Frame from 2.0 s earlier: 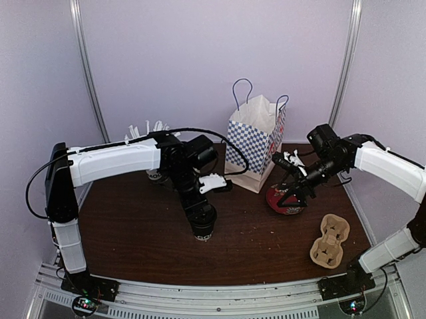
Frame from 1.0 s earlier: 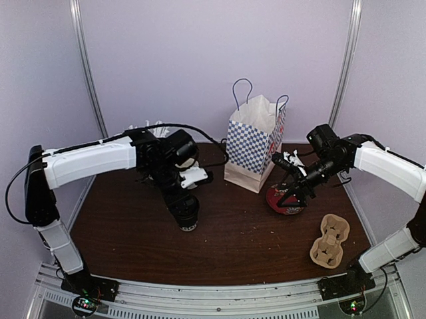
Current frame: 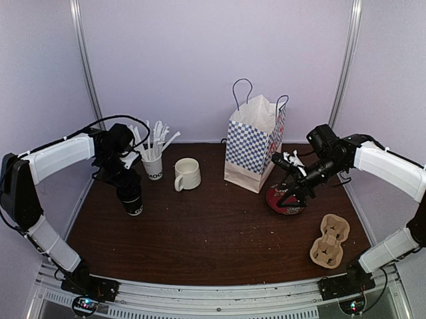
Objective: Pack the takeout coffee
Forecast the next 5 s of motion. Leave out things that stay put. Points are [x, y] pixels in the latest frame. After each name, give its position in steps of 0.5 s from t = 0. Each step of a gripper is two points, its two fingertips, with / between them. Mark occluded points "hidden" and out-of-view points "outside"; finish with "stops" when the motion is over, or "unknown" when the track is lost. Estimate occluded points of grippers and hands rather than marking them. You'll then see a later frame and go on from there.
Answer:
blue checkered paper bag: [254, 144] [254, 144] [254, 144] [254, 144] [252, 144] [254, 158] [245, 177] [239, 194] [242, 199] stops
robot's left gripper: [120, 185]/[137, 192] [114, 178]/[137, 186] [125, 155]/[147, 167] [136, 162]/[157, 175] [138, 164]/[159, 176] [144, 157]/[165, 169] [142, 140]/[161, 149] [160, 136]/[176, 145] [162, 135]/[177, 145] [153, 140]/[171, 152] [152, 141]/[170, 154]
robot's right gripper: [278, 205]/[278, 189] [278, 176]/[280, 160] [286, 115]/[297, 107] [277, 109]/[285, 107] [273, 111]/[273, 111] [261, 112]/[261, 112] [239, 155]/[239, 155] [254, 185]/[254, 185] [275, 185]/[266, 170] [324, 200]/[326, 192] [337, 228]/[341, 215]

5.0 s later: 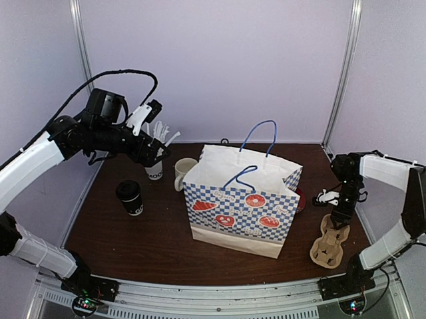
brown cardboard cup carrier: [330, 241] [335, 228] [335, 214] [335, 211] [335, 211] [335, 211] [335, 211] [334, 211] [337, 190] [339, 167] [329, 112]
robot's left gripper: [152, 141]/[170, 154] [152, 142]/[170, 155] [151, 144]/[170, 157] [151, 143]/[170, 157] [154, 145]/[173, 158] [157, 148]/[174, 161] [160, 150]/[176, 163] [160, 150]/[176, 163] [165, 134]/[179, 148] [191, 122]/[201, 137] [195, 135]/[206, 147]
robot's right gripper: [337, 228]/[341, 215] [338, 220]/[343, 208] [325, 196]/[332, 187] [334, 202]/[341, 195] [331, 215]/[337, 209] [332, 211]/[338, 205] [333, 212]/[339, 207] [333, 212]/[337, 209] [336, 205]/[340, 202] [339, 173]/[344, 170] [335, 114]/[337, 111]

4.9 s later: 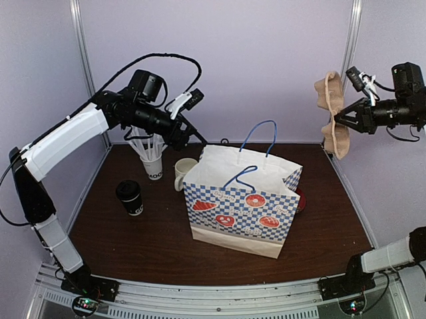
blue checkered paper bag: [242, 199] [242, 199] [242, 199] [242, 199] [242, 199] [245, 203] [253, 209] [256, 212] stops
brown cardboard cup carrier: [332, 115] [297, 107] [255, 127] [242, 153] [246, 174] hidden hidden hidden hidden hidden hidden
robot's left gripper: [196, 133]/[206, 145] [171, 129]/[184, 145] [155, 144]/[170, 161] [132, 147]/[150, 159] [133, 148]/[151, 160] [134, 151]/[152, 162] [136, 153]/[153, 163] [135, 155]/[153, 166] [136, 156]/[153, 166] [128, 160]/[145, 168] [113, 175]/[135, 184]
robot's right gripper: [336, 118]/[339, 115] [303, 109]/[303, 106] [256, 131]/[257, 127] [246, 158]/[247, 153] [250, 182]/[250, 176] [253, 205]/[253, 199] [258, 229]/[258, 222] [258, 234]/[258, 227] [259, 239]/[259, 224] [267, 219]/[264, 200] [279, 185]/[277, 165]

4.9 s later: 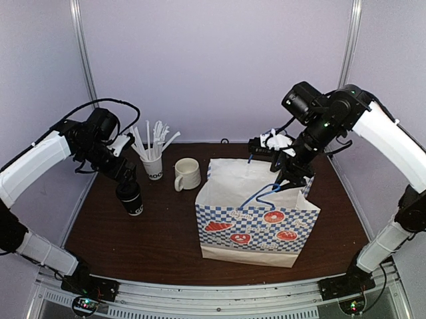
black lidded coffee cup: [130, 198] [130, 198] [130, 198] [131, 198] [131, 198] [131, 198] [130, 198] [130, 198] [129, 199] [135, 182] [140, 165]
robot's left gripper: [113, 170]/[135, 180] [116, 179]/[135, 186] [116, 180]/[135, 188] [119, 182]/[137, 189] [116, 179]/[136, 186] [117, 182]/[137, 190] [118, 184]/[137, 191] [118, 185]/[137, 192] [118, 186]/[134, 192] [119, 167]/[135, 172] [125, 155]/[140, 160]
robot's right gripper: [274, 191]/[272, 171] [290, 173]/[288, 154] [290, 170]/[287, 153] [293, 163]/[289, 147] [290, 163]/[286, 147] [288, 165]/[284, 151] [287, 166]/[284, 152] [287, 166]/[284, 152] [288, 163]/[285, 149] [285, 147]/[289, 134] [269, 145]/[269, 144]

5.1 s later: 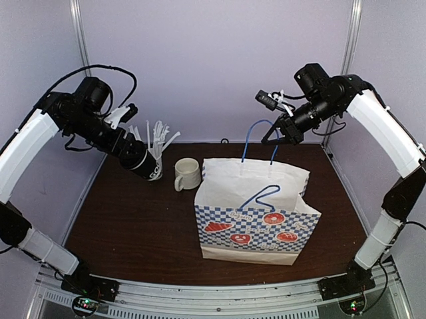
black lidded coffee cup: [141, 161] [137, 156] [146, 135] [170, 134] [170, 135] [169, 142] [172, 141] [174, 142] [172, 142] [164, 136] [181, 159]
blue checkered paper bag: [254, 211] [255, 184] [256, 201] [255, 209] [262, 206] [269, 202] [270, 203] [270, 203] [262, 197] [239, 193] [240, 207]
brown cardboard cup carrier: hidden [255, 200] [265, 220] [258, 234] hidden hidden hidden hidden hidden [250, 214] [245, 218]
robot's left gripper: [124, 150]/[140, 155] [121, 146]/[137, 151] [124, 125]/[138, 131] [150, 119]/[158, 129] [142, 123]/[152, 136] [147, 128]/[159, 142] [150, 129]/[161, 142] [151, 129]/[163, 142] [151, 130]/[163, 143] [138, 121]/[150, 135] [140, 124]/[147, 139]
robot's right gripper: [264, 143]/[264, 143] [256, 130]/[256, 130] [257, 153]/[257, 153] [264, 162]/[264, 162] [260, 157]/[260, 155] [284, 163]/[287, 152] [294, 169]/[300, 155] [296, 167]/[302, 157] [281, 158]/[281, 157] [249, 162]/[249, 162] [242, 185]/[242, 185]

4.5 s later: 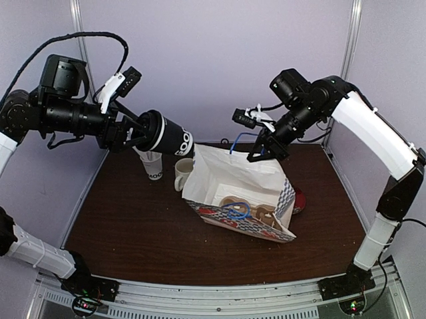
black lidded coffee cup: [163, 134] [179, 157] [196, 180] [212, 202] [212, 193] [216, 205] [223, 226] hidden hidden hidden hidden
blue checkered paper bag: [239, 192] [240, 206] [241, 220] [249, 221] [244, 217] [238, 222] [244, 231] [249, 229] [249, 229] [248, 235] [250, 239]
brown cardboard cup carrier: [250, 214] [245, 218] [240, 222] [249, 210] [252, 208] [248, 216] [250, 225] [258, 223] [259, 226] [257, 233] [255, 238]
robot's left gripper: [140, 122]/[151, 136] [139, 123]/[146, 138] [164, 148]/[163, 173] [199, 180]/[196, 211] [198, 167]/[196, 201] [196, 171]/[189, 212] [223, 204]/[215, 241] [242, 221]/[229, 252] [250, 218]/[236, 247] [255, 222]/[241, 247] [245, 228]/[230, 250]
robot's right gripper: [250, 160]/[250, 160] [241, 183]/[241, 183] [246, 194]/[246, 194] [248, 197]/[248, 197] [247, 192]/[247, 192] [245, 193]/[245, 193] [254, 199]/[254, 199] [260, 204]/[260, 204] [264, 201]/[264, 201] [264, 203]/[264, 203] [266, 208]/[266, 208]

